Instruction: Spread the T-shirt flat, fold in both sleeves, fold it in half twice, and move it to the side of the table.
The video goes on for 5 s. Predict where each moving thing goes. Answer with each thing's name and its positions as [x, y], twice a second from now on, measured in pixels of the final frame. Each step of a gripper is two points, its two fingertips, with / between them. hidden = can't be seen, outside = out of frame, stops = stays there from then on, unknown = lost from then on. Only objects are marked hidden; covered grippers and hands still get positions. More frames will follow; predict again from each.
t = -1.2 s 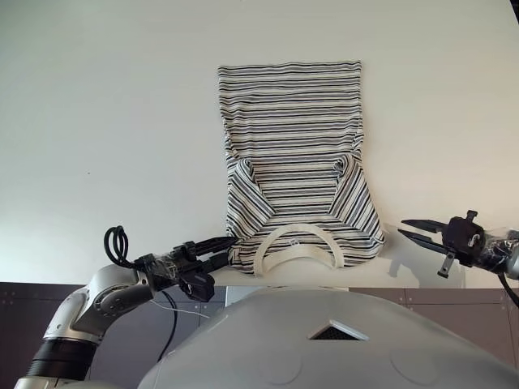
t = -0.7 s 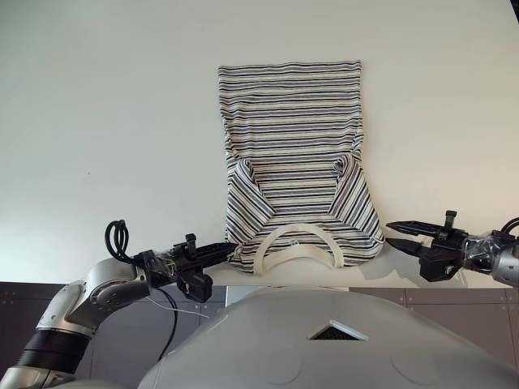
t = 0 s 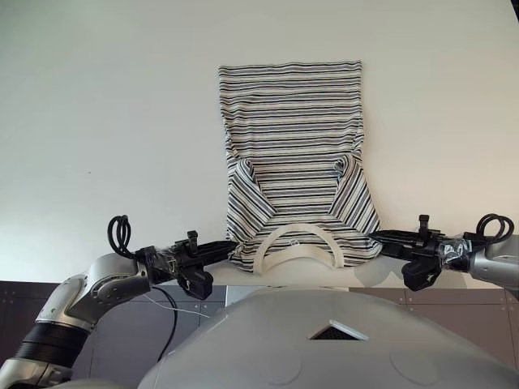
striped T-shirt: [296, 167] [293, 180] [293, 157] [291, 130] [287, 124] [293, 133] [308, 166] [281, 157] [281, 158] [281, 158] [277, 161]
left gripper: [239, 243]/[237, 246] [230, 259]/[228, 262] [216, 152]/[216, 156] [220, 83]/[219, 90] [230, 76]/[230, 90] [253, 60]/[261, 83] [261, 143]/[264, 160] [237, 137]/[238, 156] [243, 213]/[242, 238] [251, 215]/[248, 231] [247, 223]/[245, 232]
right gripper: [368, 235]/[372, 242] [375, 244]/[378, 247] [381, 146]/[382, 152] [376, 69]/[370, 79] [365, 62]/[355, 75] [348, 110]/[346, 130] [352, 195]/[358, 213] [335, 178]/[337, 199] [387, 166]/[380, 186] [382, 167]/[376, 186] [358, 196]/[358, 216]

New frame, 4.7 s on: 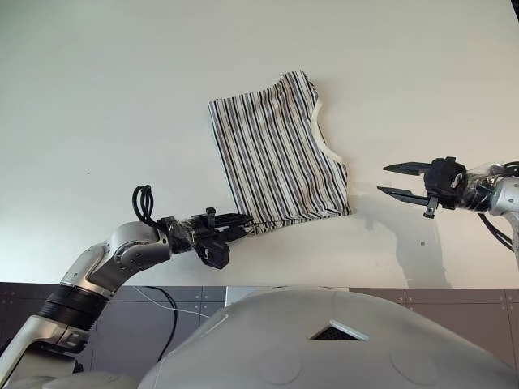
striped T-shirt: [281, 158] [274, 164] [283, 172] [291, 179] [300, 187] [296, 169] [294, 166] [298, 151] [365, 133] [492, 121] [489, 118]
left gripper: [253, 217]/[250, 230] [242, 227]/[242, 233] [243, 223]/[242, 229] [244, 220]/[243, 226] [245, 216]/[244, 222] [243, 154]/[243, 159] [248, 113]/[254, 124] [244, 58]/[253, 72] [237, 22]/[247, 39] [225, 36]/[237, 49] [201, 88]/[215, 91]
right gripper: [383, 169]/[377, 187] [341, 214]/[345, 236] [354, 211]/[357, 228] [366, 207]/[368, 220] [378, 204]/[379, 211] [338, 126]/[337, 133] [308, 114]/[307, 124] [306, 122]/[304, 131] [372, 130]/[368, 137] [477, 122]/[470, 126] [391, 80]/[380, 81]

